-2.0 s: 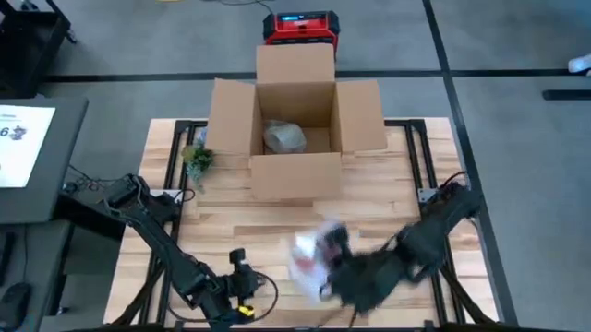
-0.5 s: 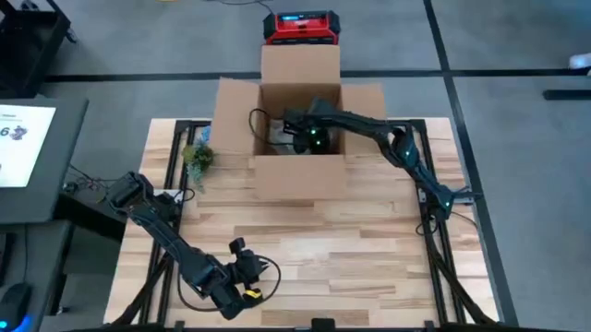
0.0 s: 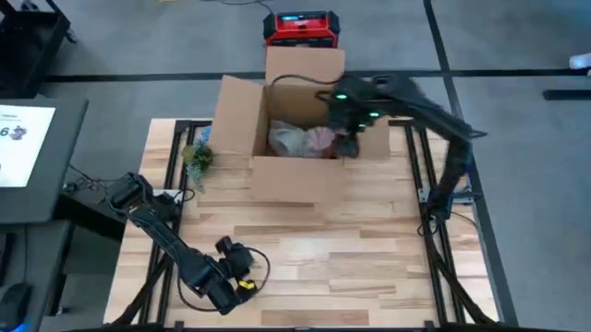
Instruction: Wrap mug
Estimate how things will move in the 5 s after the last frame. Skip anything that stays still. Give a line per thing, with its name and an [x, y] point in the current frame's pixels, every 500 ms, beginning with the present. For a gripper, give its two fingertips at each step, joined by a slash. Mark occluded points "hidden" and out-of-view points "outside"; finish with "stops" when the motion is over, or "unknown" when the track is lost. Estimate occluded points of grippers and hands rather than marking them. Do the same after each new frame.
cardboard box: [299, 131] [299, 131] [299, 131] [298, 131] [263, 219] [267, 231] [268, 232] [274, 233] [282, 231] stops
bubble-wrapped red mug: [319, 142] [319, 142] [319, 142] [319, 140] [278, 205] [280, 215] stops
bubble-wrapped white mug: [287, 139] [287, 139] [287, 139] [286, 138] [251, 225] [252, 239] [254, 240] [260, 243] [261, 242] hidden [262, 240]
left gripper: [252, 255]/[254, 258] [243, 243]/[245, 246] [253, 257]/[255, 260] [262, 300]/[263, 303] [223, 300]/[225, 302] [205, 297]/[207, 301] [207, 299]/[208, 303] [206, 305]/[207, 308] [249, 255]/[251, 258] [266, 237]/[268, 240] [266, 238]/[268, 240]
right gripper: [331, 143]/[333, 129] [354, 223]/[351, 203] [323, 206]/[326, 195] [325, 178]/[327, 174] [328, 252]/[330, 249] [335, 268]/[336, 266] [344, 261]/[345, 258] [368, 253]/[369, 250] [389, 269]/[390, 265] [379, 240]/[381, 227] [359, 222]/[361, 211]

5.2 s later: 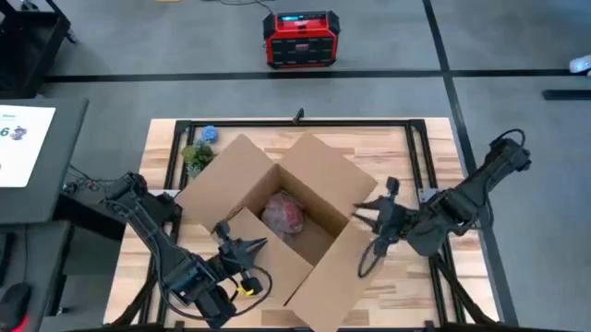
cardboard box: [281, 230] [280, 230] [280, 230] [276, 222] [275, 220] [283, 215] [296, 206] [304, 205] [309, 209] [311, 212] [319, 225]
left gripper: [266, 238]/[268, 241] [266, 238]/[268, 241] [266, 238]/[268, 241] [258, 219]/[260, 222] [235, 239]/[237, 242] [234, 243]/[236, 246] [250, 230]/[251, 233] [261, 219]/[262, 222] [267, 209]/[268, 211] [235, 182]/[236, 185] [237, 162]/[239, 165]
right gripper: [351, 215]/[353, 205] [356, 208]/[358, 199] [361, 201]/[364, 193] [341, 205]/[342, 201] [336, 220]/[336, 218] [329, 228]/[329, 225] [318, 229]/[318, 226] [308, 223]/[308, 220] [298, 214]/[298, 211] [299, 217]/[299, 215] [306, 228]/[306, 225]

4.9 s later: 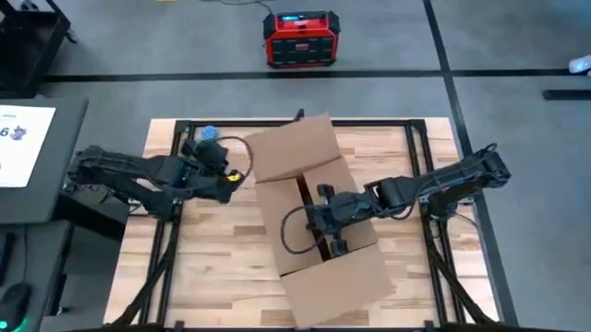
cardboard box: [318, 220] [326, 243] [327, 241] [327, 240] [323, 230] [322, 225] [323, 226] [324, 226] [315, 219] stops
left gripper: [227, 158]/[229, 160] [278, 182]/[278, 184] [281, 186]/[281, 189] [282, 188]/[282, 191] [282, 188]/[282, 191] [284, 194]/[284, 197] [286, 206]/[286, 209] [287, 223]/[287, 225] [278, 227]/[278, 229] [291, 217]/[291, 220] [288, 207]/[289, 210]
right gripper: [306, 228]/[306, 225] [306, 230]/[306, 227] [340, 269]/[339, 266] [382, 301]/[382, 297] [373, 295]/[374, 291] [347, 252]/[348, 250] [337, 210]/[338, 208] [333, 206]/[334, 204] [312, 200]/[313, 197] stops

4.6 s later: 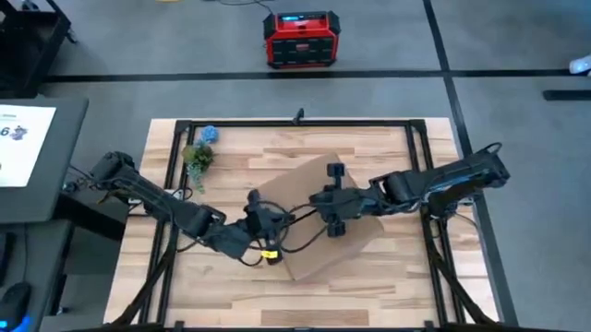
cardboard box: [316, 218] [316, 215] [317, 212] [307, 213] [306, 214] [300, 205] [301, 205] [302, 205] [304, 201] [311, 181] [316, 167]
left gripper: [295, 215]/[295, 218] [286, 206]/[287, 208] [278, 196]/[279, 199] [272, 228]/[272, 231] [277, 238]/[277, 241] [287, 265]/[288, 267] [289, 266]/[289, 269] [291, 268]/[291, 271] [295, 262]/[295, 265] [312, 228]/[313, 231] [325, 206]/[326, 209]
right gripper: [309, 200]/[309, 197] [311, 197]/[312, 194] [313, 194]/[315, 191] [299, 196]/[300, 194] [308, 209]/[309, 207] [297, 193]/[298, 190] [296, 192]/[297, 190] [295, 192]/[296, 189] [296, 188]/[296, 185] [305, 167]/[305, 164] [318, 165]/[318, 162]

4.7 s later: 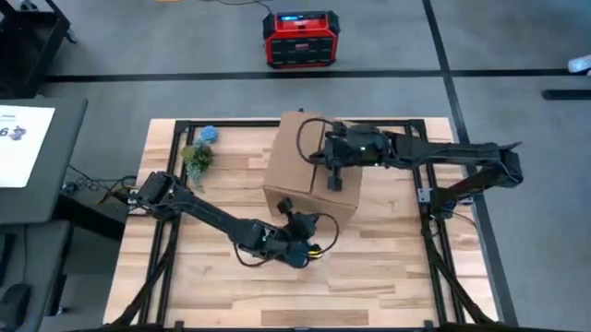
cardboard box: [314, 173] [317, 163] [321, 152] [323, 146] stops
left gripper: [319, 215]/[319, 218] [329, 200]/[330, 203] [339, 186]/[340, 188] [320, 206]/[321, 209] [277, 232]/[277, 235] [248, 200]/[248, 203] [228, 189]/[228, 191] [226, 187]/[226, 190] [229, 189]/[229, 191] [229, 190]/[229, 192] [234, 190]/[234, 192]
right gripper: [308, 159]/[308, 156] [325, 169]/[325, 167] [342, 180]/[342, 177] [368, 206]/[368, 203] [394, 224]/[394, 221] [391, 201]/[391, 198] [385, 198]/[385, 196] [379, 195]/[379, 193] stops

